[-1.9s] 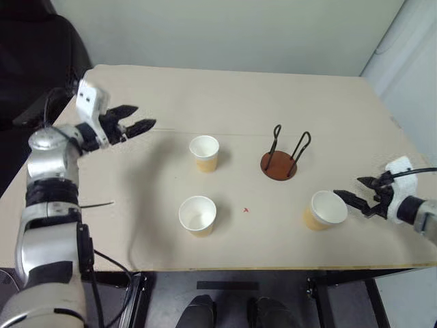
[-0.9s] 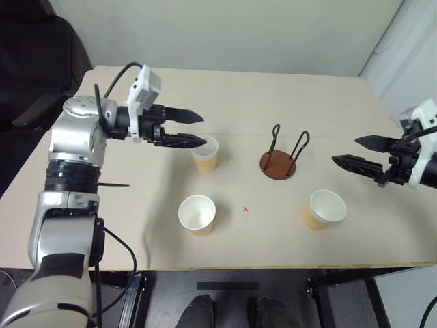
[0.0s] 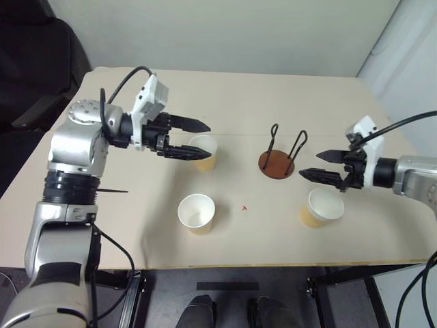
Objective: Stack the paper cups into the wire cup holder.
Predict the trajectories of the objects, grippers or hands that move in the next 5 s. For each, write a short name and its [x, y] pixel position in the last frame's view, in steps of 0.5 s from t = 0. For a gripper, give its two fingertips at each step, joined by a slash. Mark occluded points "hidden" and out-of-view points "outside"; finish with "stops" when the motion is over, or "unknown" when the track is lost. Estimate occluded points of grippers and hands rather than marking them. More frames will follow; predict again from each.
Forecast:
wire cup holder with wooden base: [281, 155] [281, 155] [281, 155] [281, 154] [272, 159] [259, 171] [248, 185] [248, 189] [248, 192] [250, 193] [251, 194]
left gripper: [211, 130]/[212, 155] [207, 125]/[208, 150] [208, 124]/[208, 150] [208, 125]/[208, 150] [201, 135]/[200, 160] [201, 144]/[198, 170] [203, 151]/[199, 177] [196, 162]/[190, 189] [196, 163]/[189, 190] [197, 161]/[191, 188] [199, 159]/[194, 185]
right gripper: [315, 155]/[298, 172] [303, 153]/[286, 170] [292, 154]/[277, 169] [290, 155]/[283, 162] [282, 160]/[279, 163] [270, 172]/[267, 176] [259, 185]/[256, 189] [260, 187]/[256, 192] [262, 187]/[259, 193] [273, 181]/[267, 192] [284, 175]/[276, 192]

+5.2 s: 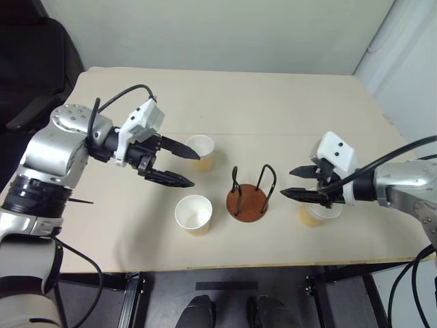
tan paper cup: [203, 153] [203, 153] [203, 153] [203, 153] [203, 153] [202, 153] [199, 152] [201, 144] [218, 118] [242, 111] [244, 136]
left gripper: [200, 159]/[195, 184] [200, 154]/[196, 180] [196, 150]/[192, 174] [195, 143]/[193, 167] [200, 144]/[197, 168] [204, 149]/[201, 171] [203, 156]/[203, 169] [204, 153]/[206, 156] [220, 127]/[224, 132] [243, 120]/[246, 126] [244, 145]/[246, 151]
right gripper: [289, 172]/[280, 191] [290, 161]/[281, 183] [286, 150]/[278, 174] [283, 148]/[277, 174] [280, 149]/[274, 175] [279, 149]/[272, 175] [280, 149]/[273, 175] [281, 147]/[274, 173] [284, 150]/[277, 175] [290, 153]/[282, 177] [290, 156]/[283, 180]

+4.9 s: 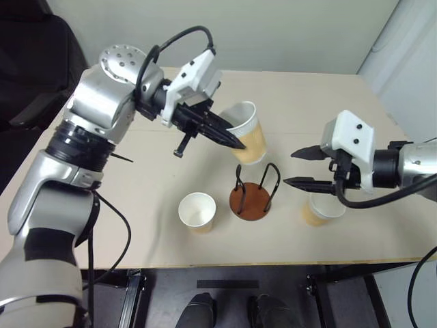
tan paper cup: [244, 133] [245, 148] [250, 161] [257, 186] stops
tan paper cup: [323, 208] [323, 208] [323, 208] [323, 208] [323, 208] [323, 208] [323, 207] [324, 204] [326, 178] [303, 120] [269, 143]
left gripper: [243, 141]/[246, 148] [246, 157]/[248, 164] [251, 161]/[249, 173] [264, 143]/[247, 177] [252, 122]/[240, 160] [239, 127]/[230, 164] [238, 128]/[230, 166] [236, 130]/[228, 166] [223, 130]/[216, 165] [219, 135]/[213, 169] [214, 141]/[208, 174]
right gripper: [290, 156]/[283, 180] [292, 154]/[284, 180] [292, 155]/[284, 180] [295, 157]/[287, 181] [309, 168]/[302, 192] [321, 191]/[317, 215] [325, 202]/[321, 221] [325, 208]/[320, 216] [327, 184]/[321, 191] [307, 127]/[298, 138] [274, 150]/[268, 161]

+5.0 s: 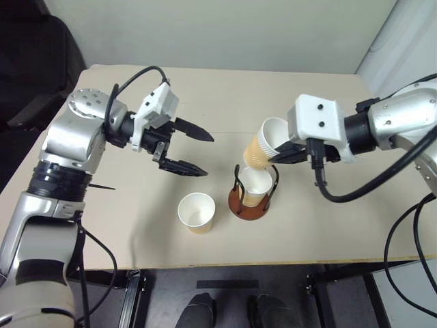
tan paper cup: [269, 143] [265, 157] [262, 170] [257, 181] stops
tan paper cup: [197, 215] [197, 215] [197, 215] [197, 215] [197, 215] [197, 215] [197, 215] [195, 213] [195, 202] [194, 189] [212, 172]
left gripper: [214, 141]/[208, 174] [213, 140]/[207, 174] [213, 140]/[207, 174] [213, 141]/[208, 174] [208, 152]/[200, 186] [208, 157]/[199, 191] [208, 168]/[198, 201] [212, 178]/[200, 209] [208, 178]/[204, 195] [204, 170]/[206, 176] [221, 149]/[223, 156]
right gripper: [274, 150]/[268, 161] [270, 163]/[265, 173] [264, 168]/[261, 180] [244, 144]/[242, 169] [255, 139]/[250, 163] [278, 150]/[272, 174] [286, 154]/[279, 178] [287, 151]/[281, 175] [291, 152]/[284, 175] [296, 152]/[287, 175] [304, 153]/[296, 175]

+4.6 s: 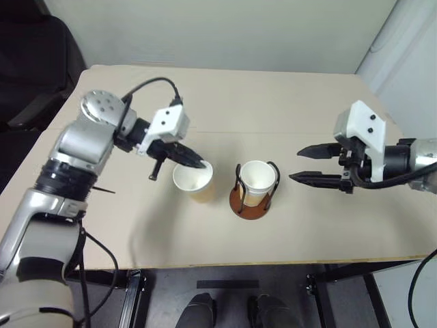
tan paper cup: [195, 181] [216, 169] [237, 157] [254, 150] [257, 153] [261, 156] [259, 155] [257, 167] [262, 178] stops
left gripper: [204, 161]/[206, 167] [225, 146]/[227, 154] [246, 131]/[249, 140] [263, 122]/[266, 133] [267, 126]/[270, 136] [271, 130]/[273, 139] [270, 130]/[271, 139] [268, 144]/[269, 152] [279, 131]/[270, 159] [215, 113]/[221, 135] [156, 94]/[177, 105]
right gripper: [296, 154]/[289, 176] [306, 153]/[298, 175] [315, 153]/[307, 175] [332, 144]/[322, 167] [336, 143]/[326, 166] [341, 142]/[330, 165] [341, 143]/[330, 167] [341, 142]/[328, 166] [341, 142]/[329, 166] [343, 133]/[330, 152] [358, 141]/[341, 151]

